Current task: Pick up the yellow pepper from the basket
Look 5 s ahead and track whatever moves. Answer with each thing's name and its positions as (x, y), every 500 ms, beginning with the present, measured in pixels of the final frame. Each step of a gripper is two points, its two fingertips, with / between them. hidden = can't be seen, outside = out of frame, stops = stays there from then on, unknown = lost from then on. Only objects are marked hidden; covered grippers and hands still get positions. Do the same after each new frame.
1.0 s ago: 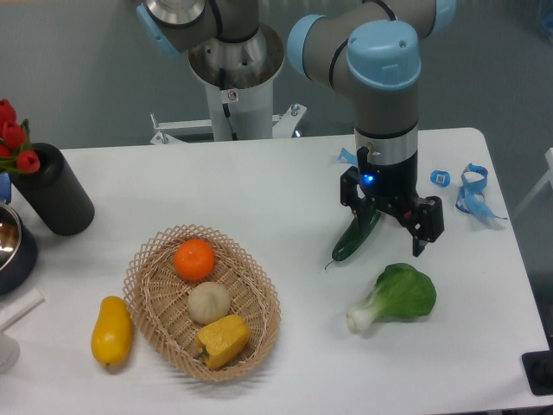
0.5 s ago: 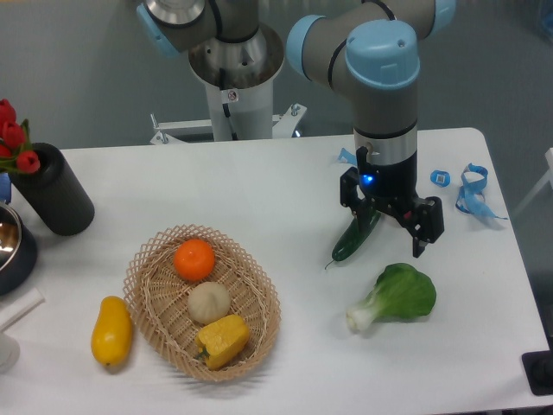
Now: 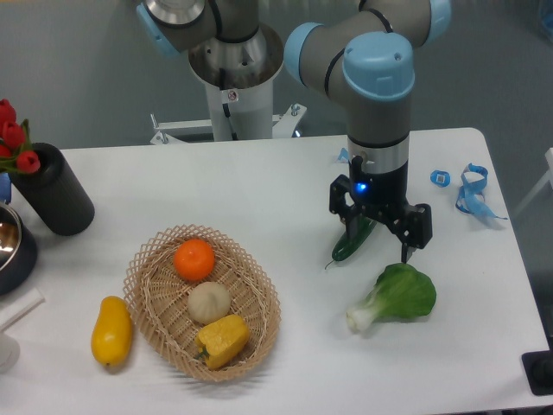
yellow bell pepper: (223, 341) (223, 341) (223, 341) (223, 341) (223, 341) (223, 341) (222, 341) (221, 341) (217, 340) (232, 337) (295, 326)
gripper: (402, 257)/(352, 236) (381, 285)/(332, 262) (331, 316)/(285, 289) (280, 336)/(238, 308) (254, 342)/(215, 312) (246, 347)/(208, 318) (239, 349)/(202, 319) (237, 350)/(201, 320) (227, 345)/(210, 331) (229, 342)/(213, 329) (309, 329)/(289, 317)

